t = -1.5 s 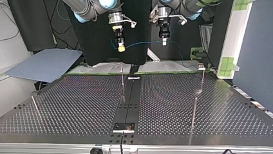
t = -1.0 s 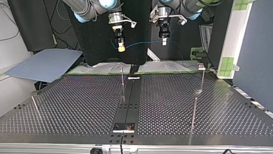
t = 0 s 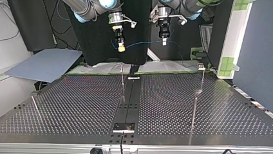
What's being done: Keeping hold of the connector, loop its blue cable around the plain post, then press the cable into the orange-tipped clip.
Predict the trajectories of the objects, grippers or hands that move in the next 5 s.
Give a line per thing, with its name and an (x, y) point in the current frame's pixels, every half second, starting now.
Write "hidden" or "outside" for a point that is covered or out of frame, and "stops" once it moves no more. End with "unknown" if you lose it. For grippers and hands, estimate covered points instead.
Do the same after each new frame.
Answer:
blue cable: (150, 43) (150, 43) (150, 43) (150, 42) (150, 42) (150, 41) (150, 41) (151, 40) (153, 41) (154, 46) (156, 51)
robot's left gripper: (164, 45) (164, 45) (164, 45) (164, 45) (164, 44) (165, 43) (165, 42) (165, 42) (167, 43) (173, 47) (178, 51)
robot's right gripper: (122, 49) (122, 49) (122, 49) (122, 49) (122, 49) (122, 49) (123, 49) (124, 43) (125, 41) (126, 46) (126, 58)

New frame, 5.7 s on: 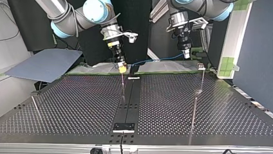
blue cable: (159, 60) (163, 70) (168, 80) (177, 92) (186, 104) (185, 107) (183, 111) (181, 110) (177, 107) (177, 105) (175, 102)
robot's left gripper: (187, 57) (195, 67) (206, 79) (224, 95) (240, 115) (248, 132) (235, 127) (225, 121) (214, 114) (210, 111) (207, 107)
robot's right gripper: (124, 69) (121, 78) (119, 90) (122, 97) (125, 98) (128, 100) (127, 101) (128, 99) (130, 97) (132, 91) (131, 84)

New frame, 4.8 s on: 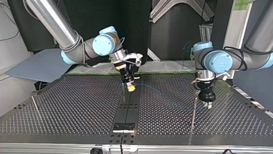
blue cable: (176, 103) (175, 101) (174, 100) (173, 97) (172, 95) (170, 94) (167, 92) (164, 90) (163, 89) (162, 89) (161, 88)
robot's right gripper: (132, 86) (131, 83) (131, 80) (132, 74) (132, 67) (131, 61) (125, 56) (119, 49) (117, 49) (115, 50) (112, 50)

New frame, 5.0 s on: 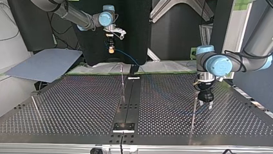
blue cable: (161, 88) (161, 87) (161, 88) (159, 90) (161, 89) (161, 90) (162, 90) (162, 91) (163, 91) (164, 92) (165, 93)
robot's left gripper: (207, 107) (207, 107) (207, 106) (207, 106) (207, 104) (207, 103) (210, 103) (212, 101) (209, 98) (210, 92) (211, 89)
robot's right gripper: (112, 50) (111, 48) (111, 50) (108, 54) (110, 53) stops

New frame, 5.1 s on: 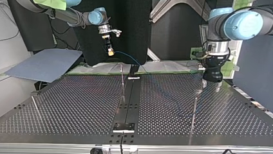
robot's left gripper: (212, 89) (231, 95) (214, 100) (209, 104) (213, 108) (204, 98) (203, 90) (210, 89) (208, 89) (206, 92) (188, 99)

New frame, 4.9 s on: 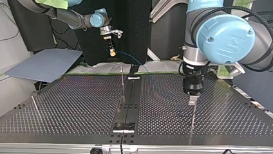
robot's left gripper: (192, 98) (173, 98) (171, 96) (171, 95) (171, 99) (170, 105) (175, 106) (174, 102) (169, 94) (167, 91) (161, 83)

